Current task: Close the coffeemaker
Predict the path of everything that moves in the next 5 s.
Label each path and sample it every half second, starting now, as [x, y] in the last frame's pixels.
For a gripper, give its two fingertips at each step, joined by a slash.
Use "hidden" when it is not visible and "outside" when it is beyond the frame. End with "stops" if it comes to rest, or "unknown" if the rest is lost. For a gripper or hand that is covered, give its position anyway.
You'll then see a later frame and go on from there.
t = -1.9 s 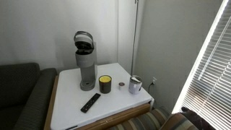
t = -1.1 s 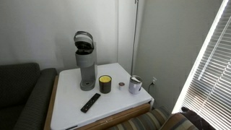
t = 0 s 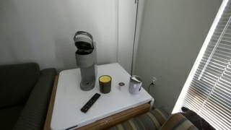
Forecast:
gripper: outside outside [16, 27]/[22, 25] [43, 27]/[46, 23] [44, 25]/[46, 22] [50, 28]/[51, 25] [62, 28]/[62, 25] [71, 28]/[71, 26] [83, 28]/[83, 28] [87, 31]/[87, 31] [85, 26]/[85, 26]

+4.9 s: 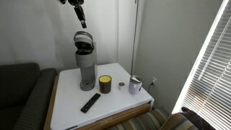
gray coffeemaker lid: [84, 41] [84, 41] [84, 41] [84, 42] [84, 46] [84, 48] stops
gripper: [85, 28]/[85, 28] [82, 27]/[82, 27] [82, 31]/[82, 31] [79, 33]/[80, 33] [79, 39]/[79, 39] [78, 46]/[78, 46] [77, 42]/[78, 42] [80, 41]/[80, 41] [82, 47]/[82, 47] [82, 45]/[82, 45] [81, 42]/[81, 42]

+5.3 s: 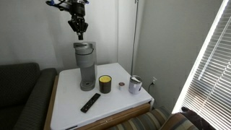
gripper: [81, 40]/[81, 40] [81, 39]/[81, 39] [80, 44]/[80, 44] [79, 46]/[79, 46] [79, 46]/[79, 46] [79, 44]/[80, 44] [80, 43]/[80, 43] [80, 43]/[80, 43] [81, 41]/[81, 41] [81, 40]/[81, 40] [81, 44]/[81, 44]

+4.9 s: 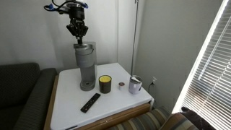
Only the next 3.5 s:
gripper: [81, 44]/[81, 44] [80, 44]/[80, 44] [80, 47]/[80, 47] [79, 51]/[79, 51] [77, 48]/[77, 48] [72, 32]/[72, 32] [71, 23]/[71, 23] [71, 19]/[70, 19]

